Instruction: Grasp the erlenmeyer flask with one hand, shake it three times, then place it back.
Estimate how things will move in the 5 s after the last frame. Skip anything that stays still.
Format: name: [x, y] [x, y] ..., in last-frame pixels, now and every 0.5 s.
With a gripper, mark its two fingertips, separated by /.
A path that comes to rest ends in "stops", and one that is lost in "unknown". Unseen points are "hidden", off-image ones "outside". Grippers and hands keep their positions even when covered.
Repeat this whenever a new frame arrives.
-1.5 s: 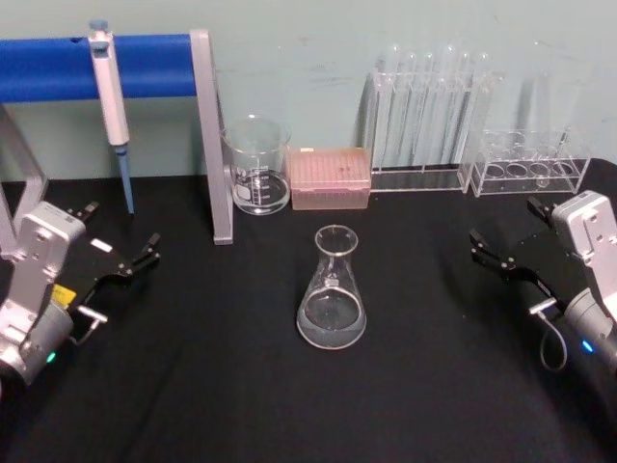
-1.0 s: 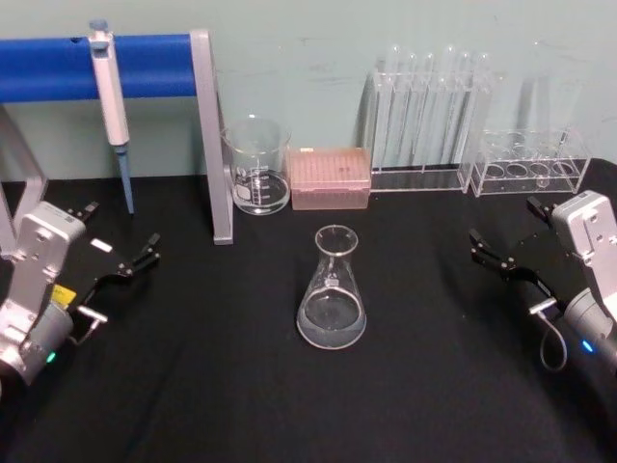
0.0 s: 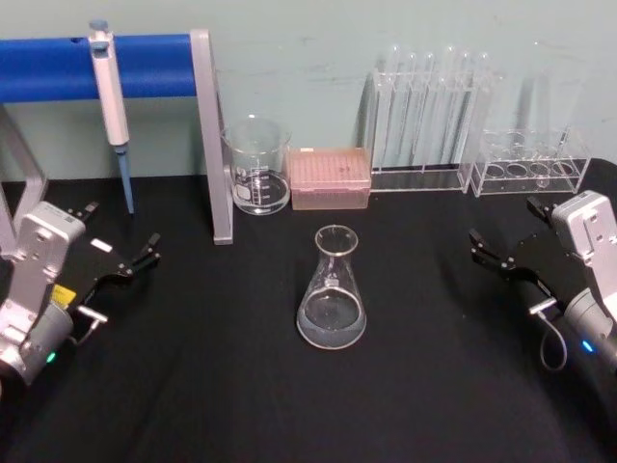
robot's right gripper: [480, 235]/[534, 205] [479, 235]/[534, 205] [441, 264]/[487, 229] [408, 285]/[448, 244] [385, 294]/[423, 253] [359, 297]/[396, 254] [333, 287]/[370, 243] [316, 277]/[353, 234] [308, 271]/[345, 229] stops

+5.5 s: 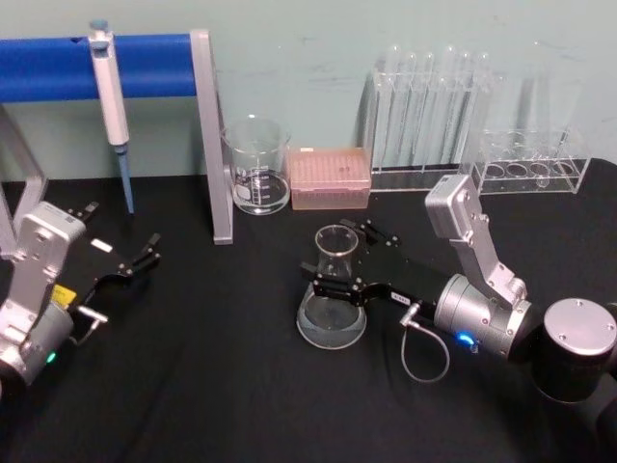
glass erlenmeyer flask: [333, 292] [333, 292] [335, 288] [341, 261] [350, 231] [358, 204] [364, 192] [362, 197] [345, 213] [312, 242] [294, 260]
robot's right gripper: [309, 268]/[346, 228] [316, 259]/[338, 235] [319, 254]/[337, 235] [327, 223]/[347, 206] [337, 190]/[358, 173] [345, 163]/[367, 146] [350, 150]/[373, 133] [351, 155]/[374, 138] [327, 174]/[349, 156] [292, 202]/[312, 181] [270, 224]/[289, 201]

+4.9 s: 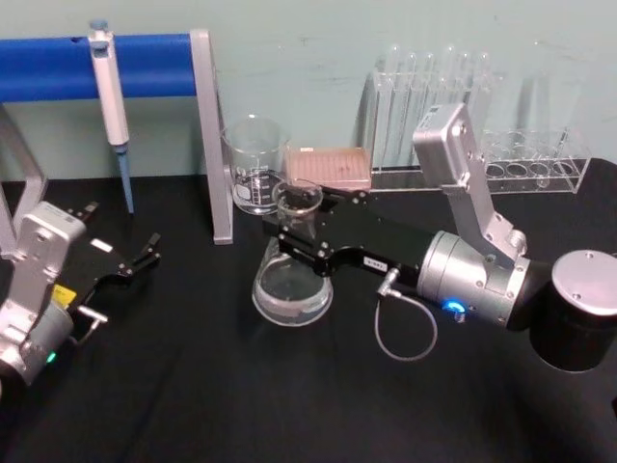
glass erlenmeyer flask: [294, 260] [294, 258] [327, 227] [368, 205] [394, 197] [396, 199] [361, 218] [326, 240] [290, 262] [297, 256] [344, 220]
robot's right gripper: [273, 221]/[292, 198] [274, 220]/[292, 197] [308, 189]/[329, 170] [355, 164]/[378, 148] [386, 156]/[409, 141] [386, 157]/[410, 142] [345, 177]/[367, 160] [299, 202]/[319, 182] [268, 225]/[286, 202] [276, 218]/[294, 196] [327, 181]/[348, 162]

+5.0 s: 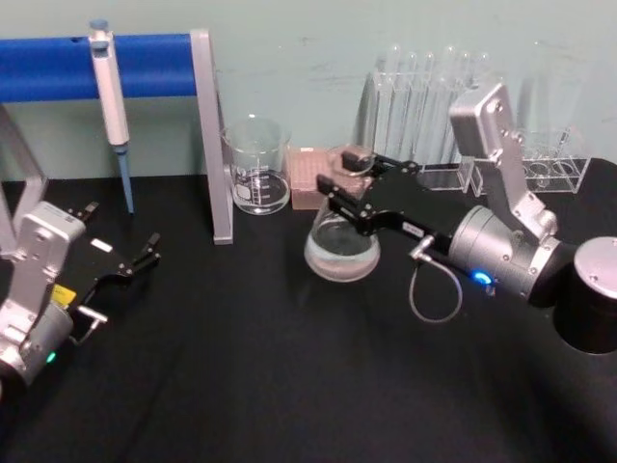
glass erlenmeyer flask: [344, 220] [378, 207] [399, 198] [389, 200] [360, 214] [343, 225] [337, 233] [336, 246] [335, 258] [335, 268] [336, 277]
robot's right gripper: [327, 181]/[348, 162] [372, 160]/[395, 144] [392, 154]/[416, 139] [377, 159]/[400, 143] [345, 174]/[366, 157] [325, 187]/[346, 168] [320, 194]/[341, 175] [319, 208]/[338, 190] [318, 225]/[337, 207] [319, 236]/[337, 218] [318, 241]/[337, 224]

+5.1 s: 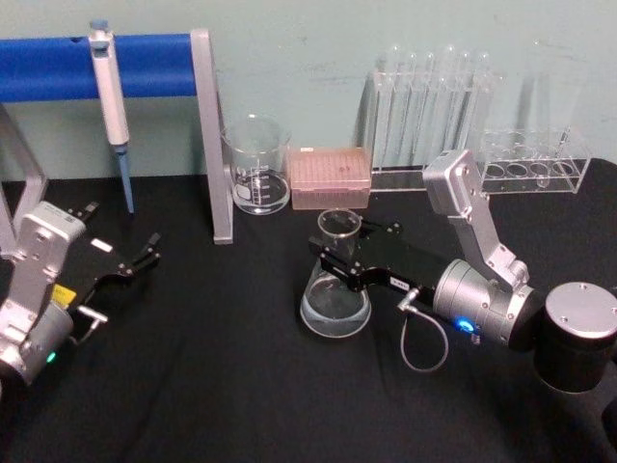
robot's right gripper: [319, 243]/[337, 225] [321, 246]/[339, 228] [321, 248]/[340, 231] [321, 251]/[340, 234] [321, 250]/[340, 233] [321, 250]/[339, 232] [320, 252]/[339, 235] [318, 254]/[340, 233] [310, 263]/[349, 226] [323, 267]/[363, 228] [353, 276]/[392, 236]

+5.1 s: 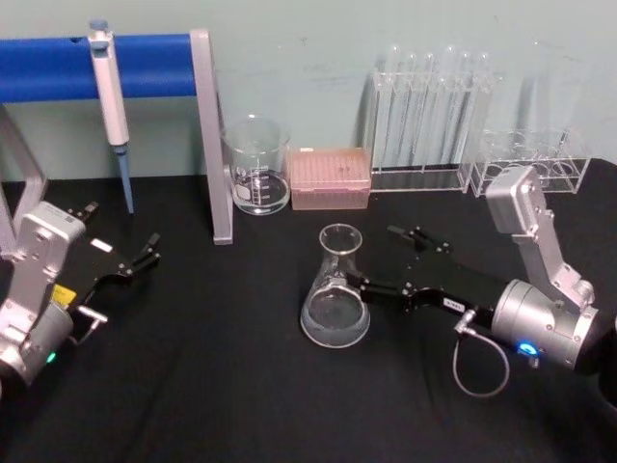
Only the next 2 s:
robot's right gripper: [357, 274]/[396, 233] [378, 250]/[421, 214] [399, 227]/[449, 200] [403, 232]/[453, 207] [402, 233]/[453, 207]

